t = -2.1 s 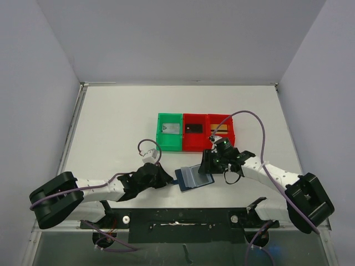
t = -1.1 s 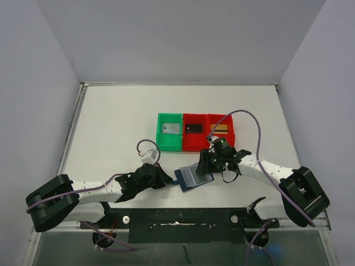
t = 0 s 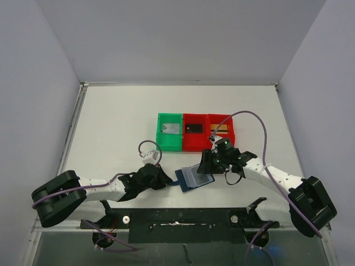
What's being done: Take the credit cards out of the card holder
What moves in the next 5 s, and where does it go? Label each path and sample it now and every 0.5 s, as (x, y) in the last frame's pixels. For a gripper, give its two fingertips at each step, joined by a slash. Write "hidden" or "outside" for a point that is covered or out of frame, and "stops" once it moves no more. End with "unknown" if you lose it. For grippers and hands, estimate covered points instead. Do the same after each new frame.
robot's left gripper: (172, 181)/(172, 181) (173, 180)/(173, 180) (172, 180)/(172, 180) (173, 180)/(173, 180) (173, 180)/(173, 180) (172, 180)/(172, 180) (168, 180)/(170, 179) (172, 169)/(177, 167) (185, 170)/(189, 169) (184, 180)/(184, 180) (183, 182)/(183, 182)
robot's right gripper: (198, 171)/(205, 172) (202, 173)/(208, 173) (202, 175)/(206, 174) (202, 176)/(203, 176) (199, 174)/(201, 174) (193, 176)/(195, 176) (182, 178)/(188, 177) (192, 168)/(196, 169) (196, 170)/(201, 172) (192, 177)/(196, 178) (192, 174)/(196, 175)

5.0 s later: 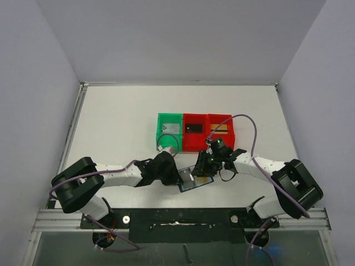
black credit card: (186, 178) (186, 179) (187, 178) (189, 177) (192, 176) (194, 176) (193, 175) (193, 175) (193, 175) (197, 165) (204, 146)
robot's left gripper: (183, 182)/(183, 182) (183, 182)/(183, 182) (182, 182)/(182, 182) (182, 182)/(182, 182) (182, 182)/(182, 182) (188, 173)/(191, 172) (189, 178)/(189, 178) (189, 178)/(189, 178) (189, 179)/(189, 179) (185, 179)/(185, 179) (186, 173)/(186, 173)
robot's right gripper: (192, 174)/(196, 175) (189, 175)/(191, 175) (190, 175)/(193, 176) (190, 175)/(190, 175) (197, 171)/(197, 171) (197, 173)/(197, 173) (197, 174)/(197, 174) (196, 173)/(197, 174) (192, 174)/(193, 175) (197, 166)/(197, 166) (203, 147)/(203, 147)

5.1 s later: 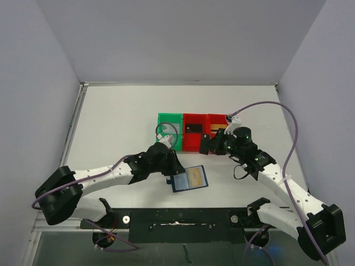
black credit card: (205, 144) (210, 135) (198, 129) (192, 129) hidden hidden hidden hidden hidden hidden (193, 127)
robot's left gripper: (184, 171)/(185, 171) (142, 153)/(152, 149) (118, 149)/(131, 144) (114, 148)/(127, 144) stops
robot's right gripper: (205, 144)/(205, 144) (208, 132)/(208, 132) (204, 127)/(204, 127) (198, 127)/(198, 127) (195, 125)/(195, 125) (195, 127)/(195, 126) (194, 130)/(195, 124) (193, 131)/(195, 123) (193, 132)/(196, 120) (191, 127)/(195, 114) (201, 117)/(215, 103)

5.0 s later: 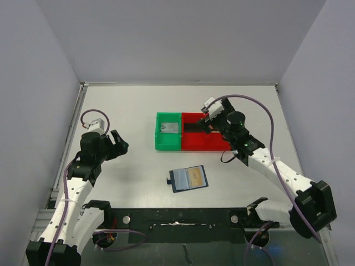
robot's left gripper: (114, 148)/(127, 144) (114, 149)/(127, 144) (114, 149)/(128, 144) (118, 151)/(131, 147) (119, 150)/(132, 146) (129, 153)/(138, 150) (169, 165)/(175, 164) (182, 172)/(188, 171) (190, 173)/(194, 173) (189, 178)/(192, 177) (191, 178)/(192, 178)
robot's right gripper: (202, 117)/(217, 104) (217, 128)/(237, 124) (222, 130)/(241, 132) (217, 138)/(235, 142) (216, 142)/(234, 147) (209, 151)/(222, 154) (203, 163)/(209, 163) (199, 172)/(202, 172) (198, 172)/(200, 172) (198, 176)/(200, 176) (198, 176)/(200, 176)

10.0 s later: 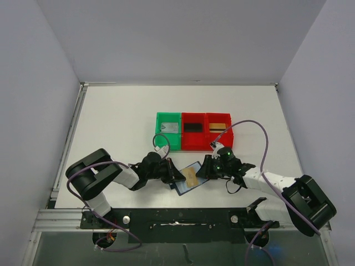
gold credit card: (191, 177) (190, 177) (191, 178) (191, 176) (188, 174) (186, 175) (186, 172) (179, 165) (170, 161) (173, 158) (176, 159)
robot's left gripper: (185, 179)/(185, 179) (186, 179)/(186, 179) (187, 177)/(187, 177) (188, 176)/(188, 176) (186, 173)/(186, 173) (184, 176)/(185, 176) (187, 177)/(187, 177) (179, 170)/(179, 170) (168, 164)/(168, 164) (174, 162)/(174, 162) (178, 166)/(178, 166)
robot's right gripper: (197, 175)/(199, 175) (190, 170)/(193, 170) (193, 175)/(195, 175) (198, 170)/(200, 170) (190, 174)/(193, 174) (191, 174)/(192, 175) (195, 174)/(197, 175) (195, 164)/(198, 164) (188, 172)/(191, 173) (192, 150)/(204, 153) (186, 153)/(194, 151)

